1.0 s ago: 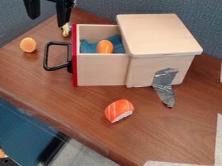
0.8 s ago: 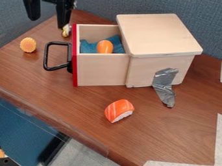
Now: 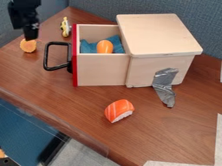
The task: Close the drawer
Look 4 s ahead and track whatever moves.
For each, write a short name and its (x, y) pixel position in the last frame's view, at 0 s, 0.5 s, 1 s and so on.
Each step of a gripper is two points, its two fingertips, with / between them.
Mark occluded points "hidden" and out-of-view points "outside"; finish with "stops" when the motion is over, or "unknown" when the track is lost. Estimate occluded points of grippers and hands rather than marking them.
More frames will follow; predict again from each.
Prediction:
wooden drawer with red front and black handle: (96, 55) (96, 55) (96, 55) (96, 55) (97, 55) (109, 55) (126, 55) (143, 55) (148, 55)
orange toy egg: (105, 48) (105, 48) (105, 48) (105, 48) (106, 48) (114, 48) (128, 49) hidden hidden
blue cloth: (102, 47) (102, 47) (102, 47) (102, 47) (103, 48) (114, 48) (129, 49) hidden hidden
black robot gripper: (18, 28)/(31, 39) (17, 34)/(19, 50) (17, 45)/(14, 64) (24, 55)/(21, 74) (34, 60)/(33, 80) (48, 63)/(47, 82) (63, 66)/(65, 85) (81, 66)/(83, 83) (85, 67)/(88, 83)

